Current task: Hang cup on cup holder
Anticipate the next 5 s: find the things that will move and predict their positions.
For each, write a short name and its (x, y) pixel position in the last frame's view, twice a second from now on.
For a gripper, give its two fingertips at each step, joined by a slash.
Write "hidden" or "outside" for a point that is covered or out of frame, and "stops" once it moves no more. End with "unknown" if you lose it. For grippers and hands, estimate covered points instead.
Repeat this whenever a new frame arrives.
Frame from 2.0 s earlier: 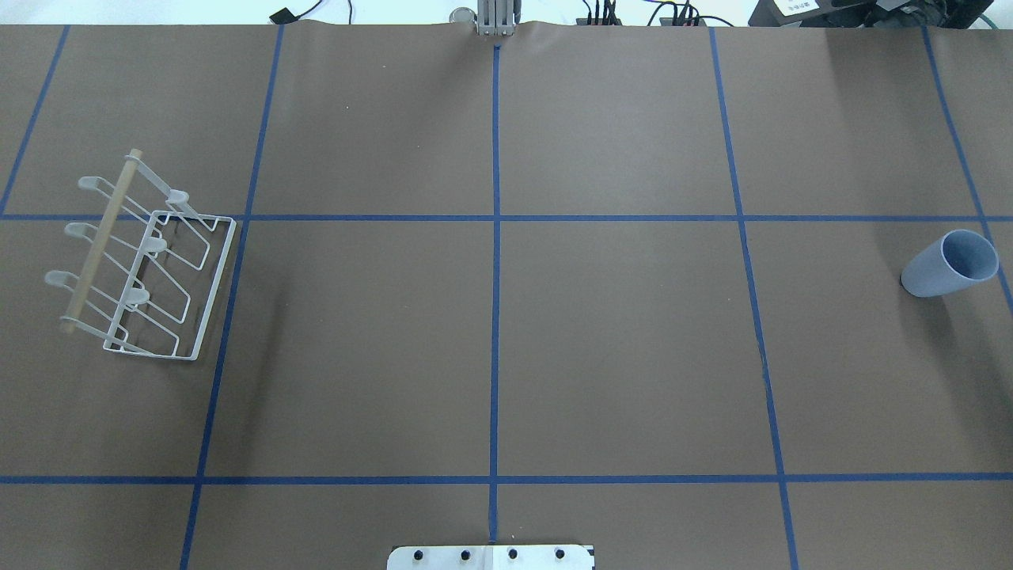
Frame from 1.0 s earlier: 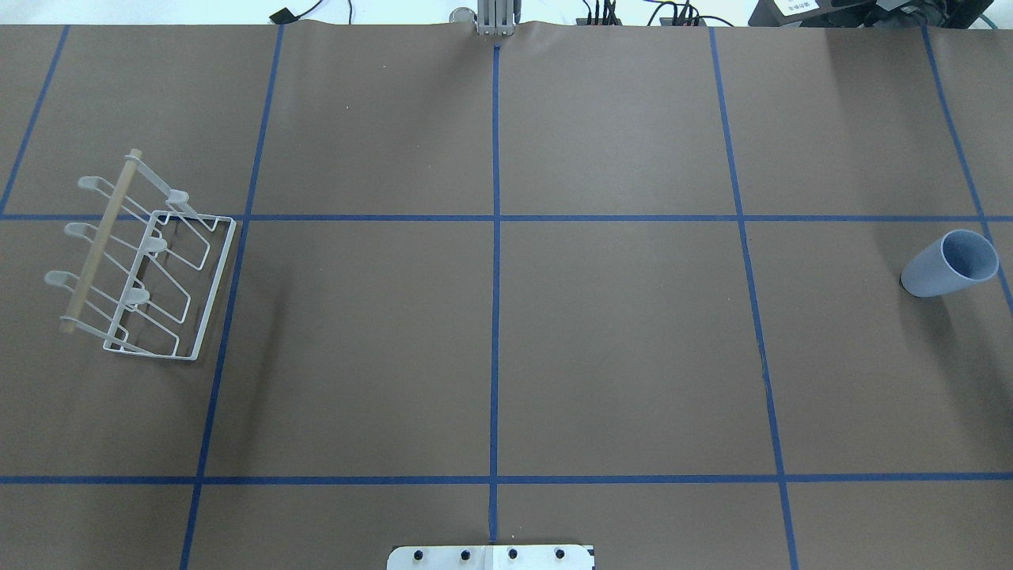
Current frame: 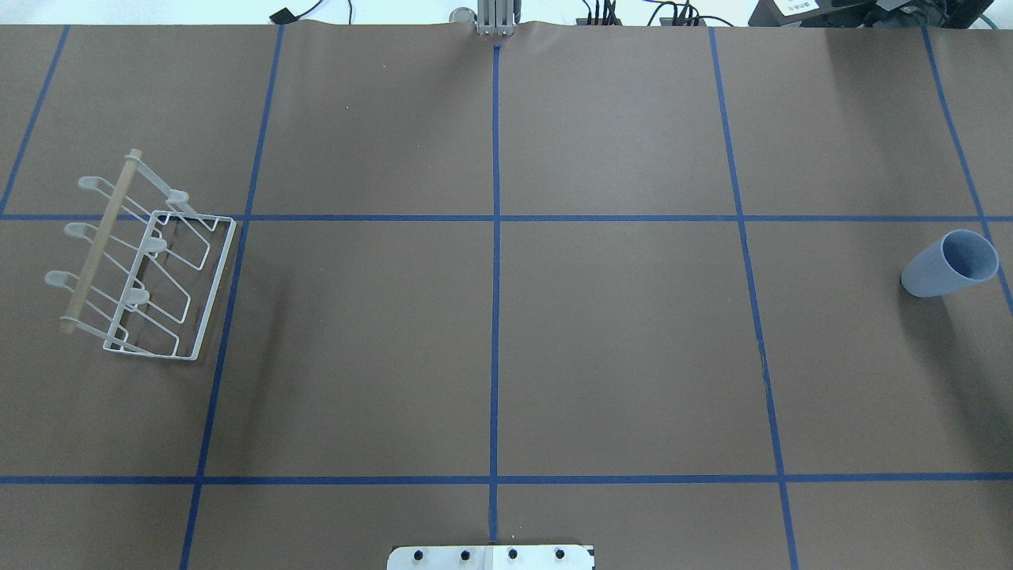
light blue cup: (950, 264) (950, 264) (950, 264) (947, 264) (935, 259) (887, 211) (743, 151) (607, 151) (548, 195) (497, 267) (483, 297)
robot's left gripper: outside outside outside outside outside outside outside outside/(15, 144) (58, 148)/(90, 119) (158, 148)/(159, 94) (257, 153)/(236, 66)
robot's right gripper: outside (994, 234)/outside (975, 244)/outside (966, 253)/(1010, 239) (961, 247)/(967, 244) (914, 204)/(916, 204) (784, 140)/(786, 140) (639, 160)/(641, 161) (582, 204)/(584, 205) (536, 270)/(536, 271) (518, 301)/(519, 302)

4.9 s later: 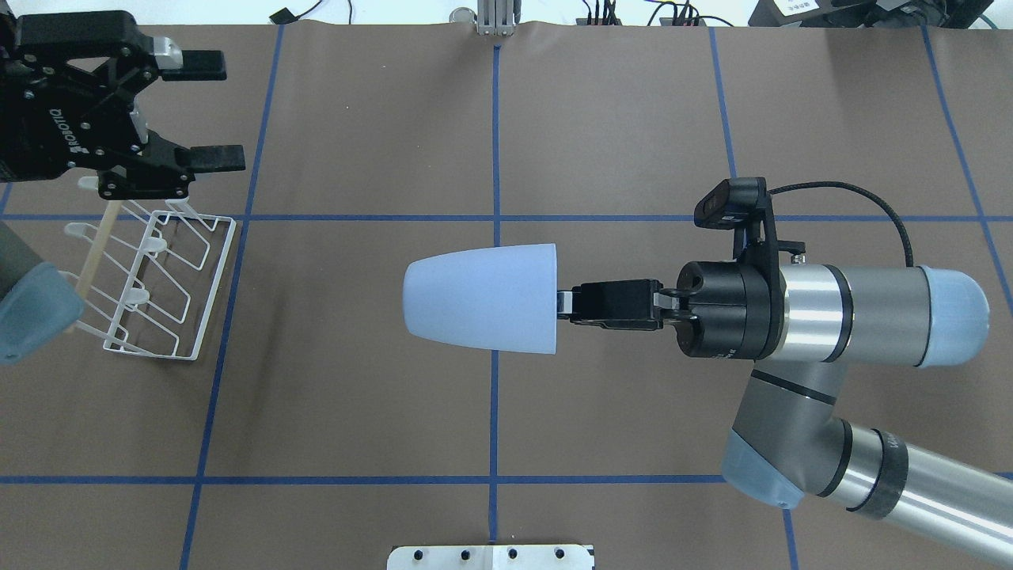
light blue cup: (483, 299) (481, 281) (484, 276) (485, 276) (483, 286) (480, 296) (479, 302) (482, 302) (485, 302) (480, 304) (458, 274)
robot's left gripper: (245, 155)/(226, 72) (336, 192)/(310, 99) (379, 241)/(360, 155) (408, 278)/(393, 194) (433, 314)/(424, 233) (443, 326)/(437, 249) (447, 325)/(441, 252) (449, 324)/(445, 258) (452, 325)/(447, 264) (447, 326)/(444, 268) (426, 297)/(427, 240)
robot's right gripper: (518, 301)/(518, 302) (515, 285)/(514, 285) (513, 275)/(512, 276) (516, 279)/(516, 279) (514, 285)/(514, 285) (511, 298)/(511, 298) (510, 308)/(509, 308) (509, 310)/(509, 310) (508, 307)/(507, 309) (557, 282)/(548, 295) (667, 156)/(669, 177)

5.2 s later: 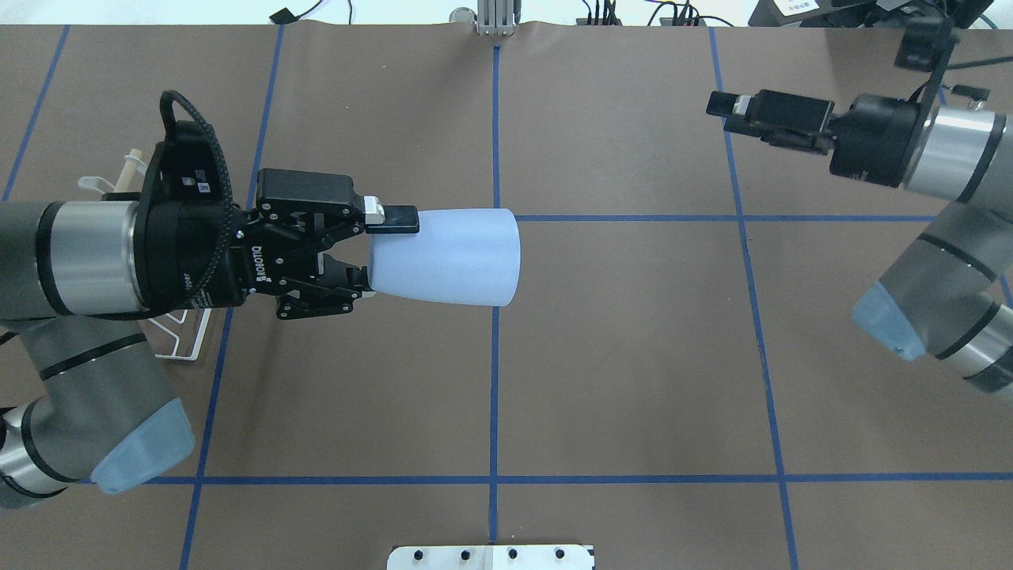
light blue cup: (446, 256) (383, 200) (289, 152) (224, 156) (162, 159) (155, 150) (157, 149) (157, 152) (158, 162) (169, 179) (172, 193)
robot's left gripper: (410, 272)/(417, 221) (345, 204)/(367, 163) (251, 153)/(288, 122) (172, 142)/(220, 128) (120, 143)/(173, 138) (115, 132)/(169, 129) (118, 128)/(172, 126) (117, 135)/(171, 134) (118, 143)/(172, 142) (132, 160)/(184, 160) (139, 176)/(191, 175)
robot's right gripper: (703, 101)/(721, 118) (793, 18)/(845, 18) (875, 38)/(941, 13) (928, 89)/(992, 59) (945, 134)/(1005, 106) (944, 145)/(1001, 119) (940, 143)/(998, 118) stops

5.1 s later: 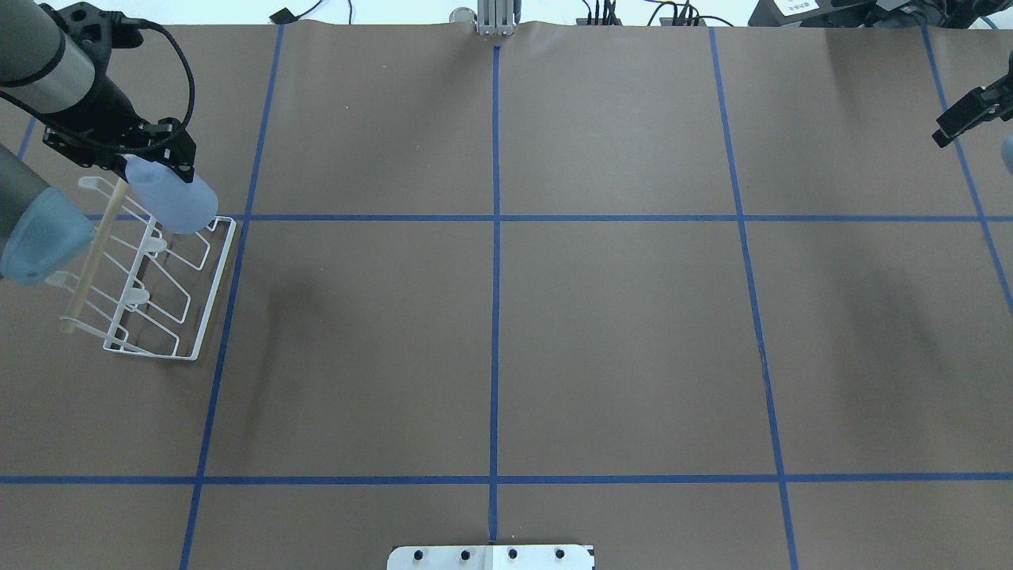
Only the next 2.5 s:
light blue cup: (173, 195) (201, 219) stops
robot's left gripper: (138, 177)/(189, 177) (105, 176)/(173, 179) (11, 161)/(82, 170) outside outside outside
robot's right gripper: (937, 137)/(993, 112) (938, 144)/(995, 120) (958, 163)/outside outside outside outside

